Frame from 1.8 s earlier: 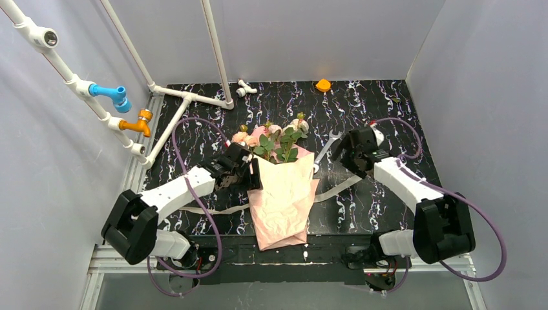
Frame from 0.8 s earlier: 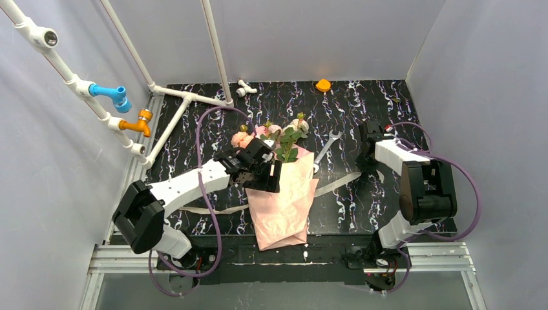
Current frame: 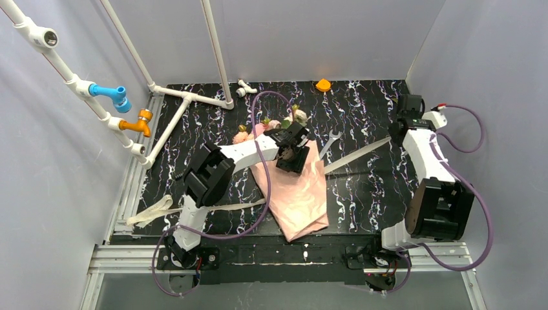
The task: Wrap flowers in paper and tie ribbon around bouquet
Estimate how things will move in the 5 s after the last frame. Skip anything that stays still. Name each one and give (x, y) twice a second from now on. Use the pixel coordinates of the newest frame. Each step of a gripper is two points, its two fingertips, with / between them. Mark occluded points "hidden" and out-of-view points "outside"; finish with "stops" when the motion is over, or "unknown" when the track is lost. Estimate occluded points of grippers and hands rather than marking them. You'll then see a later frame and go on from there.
flower bouquet in pink paper: (289, 175) (298, 166) (299, 164) (299, 164) (301, 164) (305, 158) stops
beige ribbon: (256, 203) (262, 200) (278, 193) (279, 193) (266, 197) (258, 200) (257, 200) (259, 196) (261, 192) (263, 189) (266, 186)
robot's left gripper: (289, 170)/(300, 173) (292, 158)/(304, 165) (288, 155)/(302, 163) (273, 152)/(290, 158) (244, 164)/(259, 166) (260, 145)/(274, 146) (238, 140)/(261, 143) (195, 186)/(221, 177) (184, 215)/(201, 192) (190, 230)/(199, 209) (196, 215)/(197, 213)
robot's right gripper: (396, 136)/(396, 136) (410, 110)/(410, 110) (429, 80)/(429, 80) (388, 59)/(388, 59) (288, 116)/(288, 116) (276, 132)/(276, 132) (275, 133)/(275, 133) (251, 168)/(261, 162) (251, 160)/(267, 151) (270, 161)/(288, 154) (284, 159)/(304, 154)

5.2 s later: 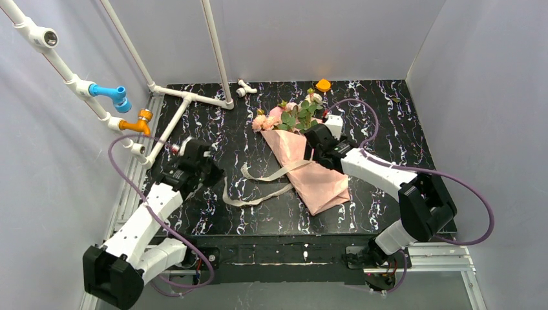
beige ribbon: (268, 182) (274, 172) (281, 164) (286, 161) (289, 159) (292, 159) (292, 160) (289, 162) stops
robot's left gripper: (224, 174)/(225, 173) (269, 138)/(270, 137) (302, 113)/(303, 114) (328, 120)/(329, 120) (328, 120)/(329, 120) (331, 112)/(332, 112) (333, 126)/(334, 126) (298, 130)/(312, 119) (281, 116)/(296, 116) (293, 134)/(296, 135) (295, 143)/(298, 144)
robot's right gripper: (312, 153)/(333, 156) (321, 146)/(340, 153) (329, 148)/(331, 149) (332, 148)/(332, 148) (324, 146)/(336, 150) (331, 151)/(331, 151) (334, 151)/(334, 151) (330, 147)/(330, 147) stops

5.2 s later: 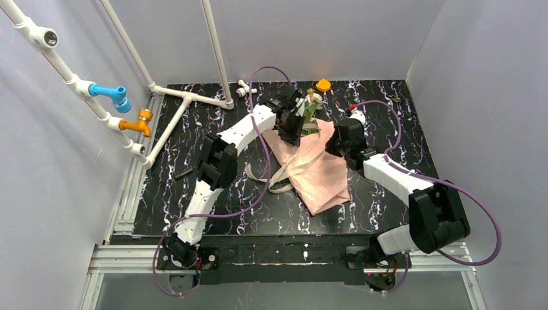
robot's left gripper: (296, 145)/(299, 146) (307, 156)/(311, 157) (321, 164)/(325, 164) (300, 157)/(312, 158) (274, 152)/(285, 156) (288, 149)/(304, 159) (314, 149)/(330, 159) (319, 154)/(332, 163) (322, 157)/(323, 158) (313, 153)/(314, 154) (301, 148)/(302, 149)
robot's right gripper: (328, 144)/(328, 144) (328, 143)/(328, 143) (328, 143)/(328, 143) (326, 141)/(326, 141) (326, 142)/(326, 142) (322, 138)/(322, 138) (329, 140)/(329, 140) (331, 142)/(331, 142) (333, 143)/(333, 143) (332, 136)/(342, 141) (315, 157)/(324, 161)

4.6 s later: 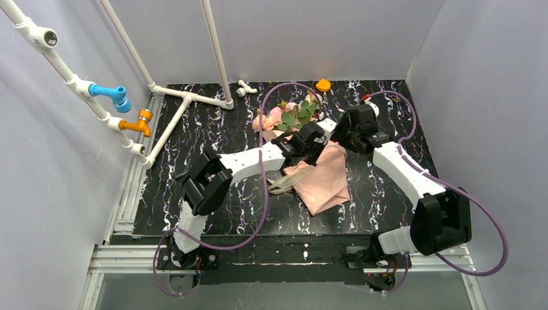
robot's left gripper: (315, 155)/(316, 155) (301, 148)/(302, 149) (300, 148)/(302, 148) (300, 147)/(301, 148) (299, 148)/(300, 148) stops
robot's right gripper: (331, 137)/(343, 143) (319, 156)/(327, 160) (303, 157)/(312, 162) (302, 154)/(311, 156) (305, 158)/(305, 158) (314, 165)/(314, 165) (313, 176)/(332, 179) (317, 158)/(330, 160) (323, 157)/(329, 157) (325, 160)/(325, 160) (323, 176)/(323, 176)

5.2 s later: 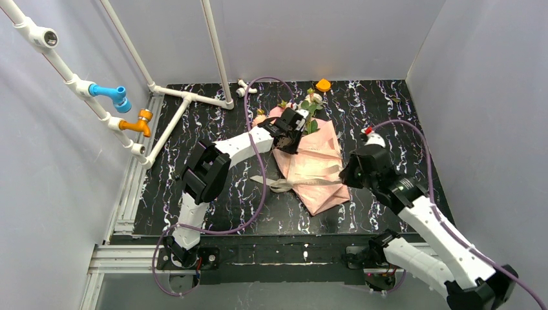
robot's left gripper: (294, 150)/(295, 151) (280, 148)/(300, 154) (231, 166)/(257, 164) (239, 190)/(260, 179) (256, 186)/(259, 183) (254, 185)/(256, 185) (211, 188)/(213, 187) (188, 186)/(189, 185) (187, 198)/(210, 182) (228, 192)/(248, 176) (259, 186)/(273, 169)
robot's right gripper: (341, 174)/(341, 174) (349, 163)/(349, 163) (354, 149)/(354, 149) (351, 153)/(351, 153) (349, 153)/(349, 153) (350, 151)/(350, 151) (374, 139)/(374, 139) (377, 130)/(377, 130) (368, 133)/(368, 133) (368, 135)/(368, 135) (381, 135)/(382, 136)

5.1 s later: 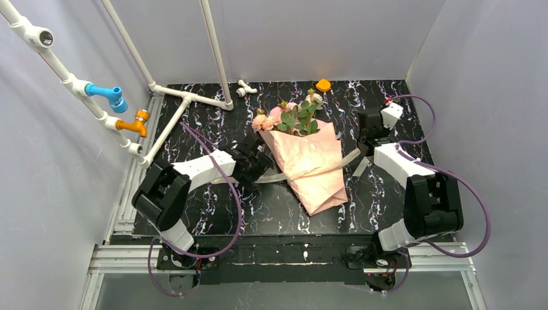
robot's left gripper: (258, 185)/(272, 168) (262, 184)/(275, 168) (264, 184)/(276, 169) (265, 183)/(276, 169) (266, 182)/(277, 168) (267, 181)/(278, 168) (264, 182)/(275, 171) (272, 185)/(282, 173) (271, 184)/(280, 170) (282, 175)/(282, 174) (270, 177)/(270, 176)
robot's right gripper: (377, 136)/(377, 136) (366, 138)/(384, 152) (352, 159)/(361, 171) (350, 163)/(361, 176) (347, 166)/(355, 179) (349, 177)/(349, 177) (364, 160)/(364, 160) (363, 154)/(363, 154) (359, 154)/(359, 154) (358, 154)/(358, 154) (379, 125)/(379, 125)

